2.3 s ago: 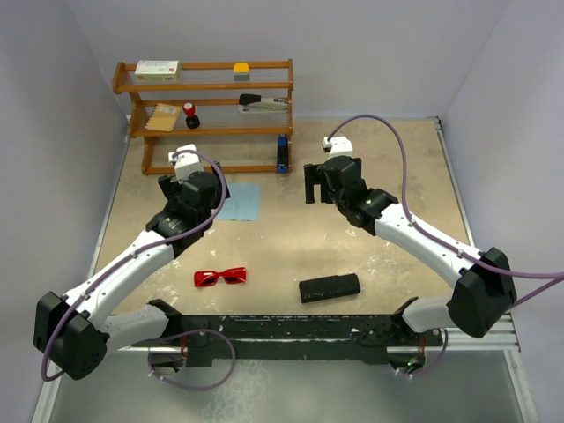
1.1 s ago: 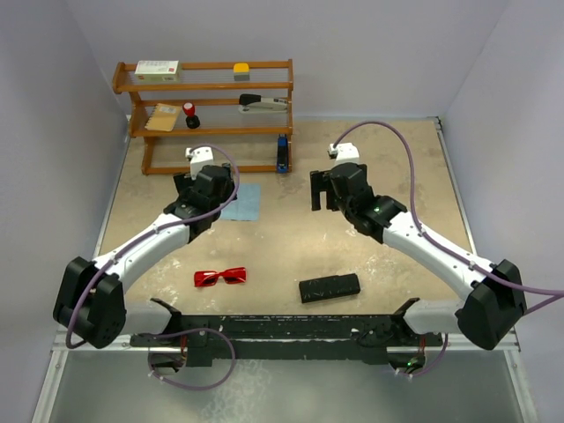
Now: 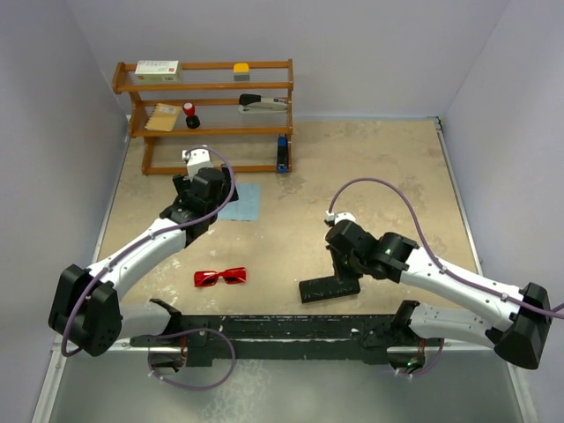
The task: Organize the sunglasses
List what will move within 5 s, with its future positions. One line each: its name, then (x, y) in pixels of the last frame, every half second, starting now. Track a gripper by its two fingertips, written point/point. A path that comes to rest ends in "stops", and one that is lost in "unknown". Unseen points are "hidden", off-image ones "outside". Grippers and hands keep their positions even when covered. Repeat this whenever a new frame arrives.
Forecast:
black glasses case: (330, 288) (330, 288) (330, 288) (327, 283) (317, 275) (303, 271) (295, 271) stops
robot's left gripper: (196, 192)/(228, 185) (195, 193)/(227, 185) (195, 193)/(227, 186) (195, 193)/(227, 186) (195, 192)/(226, 185) (193, 193)/(225, 186) (191, 194)/(222, 187) (178, 196)/(209, 185) stops
robot's right gripper: (335, 275)/(335, 275) (336, 299)/(336, 299) (336, 307)/(336, 307) (336, 300)/(336, 300) (335, 278)/(335, 278) (310, 255)/(310, 255) (299, 244)/(309, 240) (286, 268)/(302, 260) (283, 278)/(300, 269) (286, 279)/(302, 271) (296, 280)/(311, 272)

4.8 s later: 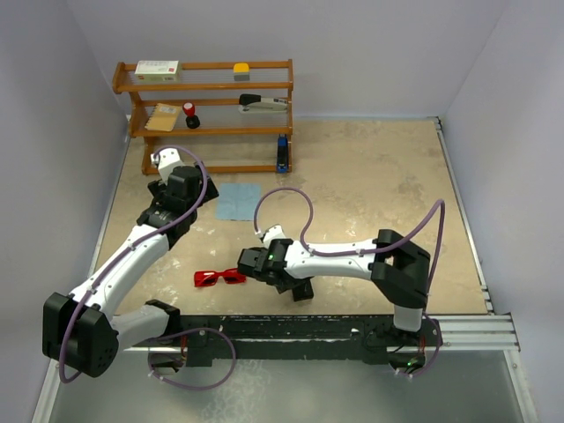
robot's right gripper: (292, 281)/(308, 273) (300, 277)/(315, 270) (318, 271)/(334, 266) (326, 273)/(342, 268) (316, 265)/(331, 260) (313, 270)/(315, 269) (310, 283)/(310, 283) (301, 294)/(301, 294) (286, 292)/(286, 292) (290, 268)/(290, 268) (298, 250)/(298, 250)

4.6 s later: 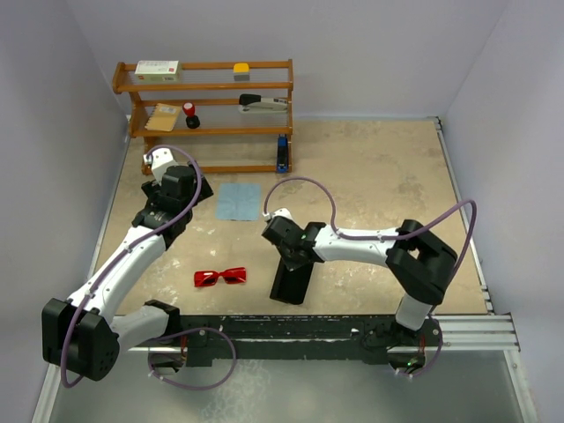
black glasses case: (294, 274) (302, 261) (319, 240) (331, 223) (334, 219) (331, 219) (324, 216) (320, 213) stops
robot's right gripper: (293, 261)/(293, 261) (302, 245)/(302, 245) (329, 225)/(329, 225) (346, 209)/(346, 209) (323, 213)/(323, 213) (315, 226)/(315, 226) (299, 217)/(299, 217) (300, 208)/(300, 208) (304, 204)/(304, 204) (295, 204)/(300, 202) (270, 217)/(279, 214)

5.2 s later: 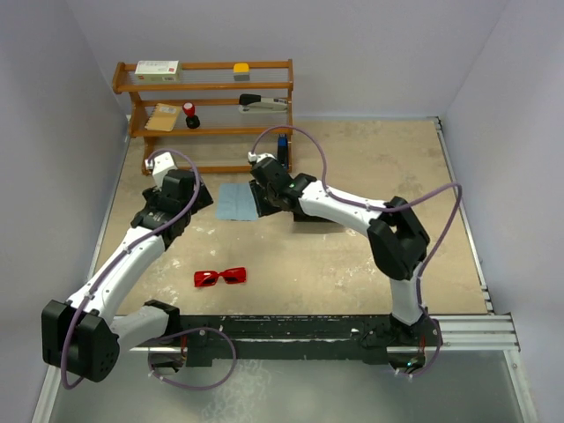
light blue cleaning cloth: (238, 202) (238, 202) (238, 202) (239, 202) (248, 211) (269, 232) (289, 255) (300, 270) (306, 272) stops
robot's left gripper: (172, 207)/(202, 193) (169, 207)/(198, 192) (167, 207)/(195, 191) (165, 206)/(193, 190) (164, 206)/(192, 190) (164, 205)/(193, 189) (165, 205)/(193, 189) (169, 204)/(197, 188) (171, 203)/(200, 189) (195, 202)/(218, 195) (241, 222)/(261, 223)
robot's right gripper: (260, 210)/(266, 208) (257, 210)/(263, 208) (254, 204)/(254, 204) (240, 201)/(240, 201) (250, 214)/(250, 214) (274, 235)/(274, 235) (288, 260)/(288, 260) (308, 276)/(308, 276) (307, 274)/(307, 274) (310, 263)/(313, 262) (320, 263)/(327, 262)

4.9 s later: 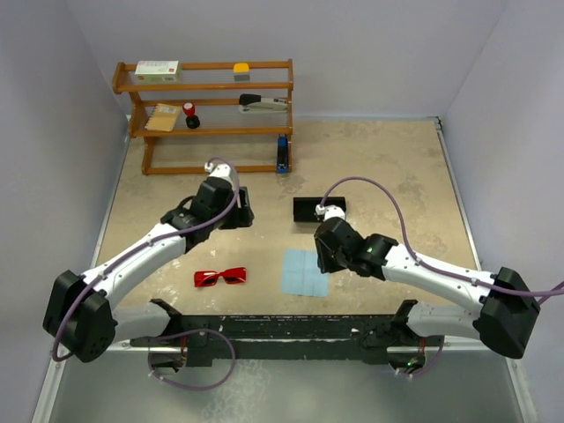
robot's left gripper: (233, 217)/(253, 216) (260, 236)/(277, 239) (273, 243)/(287, 248) (278, 247)/(290, 251) (280, 248)/(291, 252) (282, 250)/(291, 254) (286, 252)/(290, 253) stops
robot's right gripper: (319, 263)/(325, 261) (328, 260)/(332, 259) (334, 259)/(338, 258) (331, 259)/(336, 259) (331, 259)/(336, 259) (331, 259)/(336, 259) (332, 260)/(337, 260) (332, 261)/(337, 260) (329, 260)/(334, 259) (323, 254)/(328, 253) (321, 255)/(324, 254)

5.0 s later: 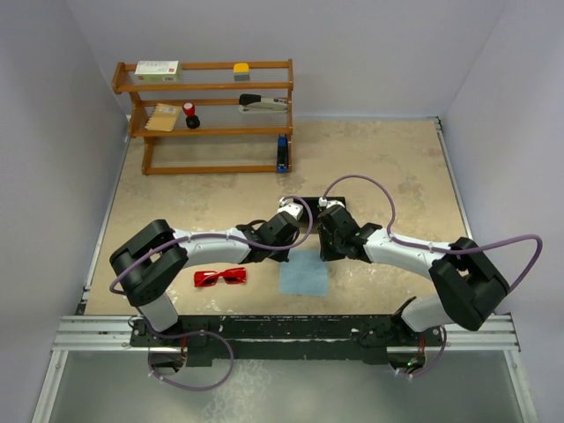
robot's left gripper: (285, 252)/(286, 253) (285, 252)/(286, 253) (285, 249)/(286, 250) (285, 248)/(286, 248) (283, 251)/(284, 252) (285, 255)/(286, 256) (283, 260)/(284, 261) (285, 265)/(286, 265) (285, 268)/(286, 268) stops
robot's right gripper: (321, 255)/(324, 254) (322, 255)/(322, 255) (322, 251)/(322, 251) (322, 247)/(322, 247) (325, 253)/(325, 253) (321, 258)/(321, 258) (323, 264)/(323, 264) (322, 268)/(322, 268) (320, 271)/(320, 271) (322, 272)/(322, 272) (322, 274)/(324, 273)

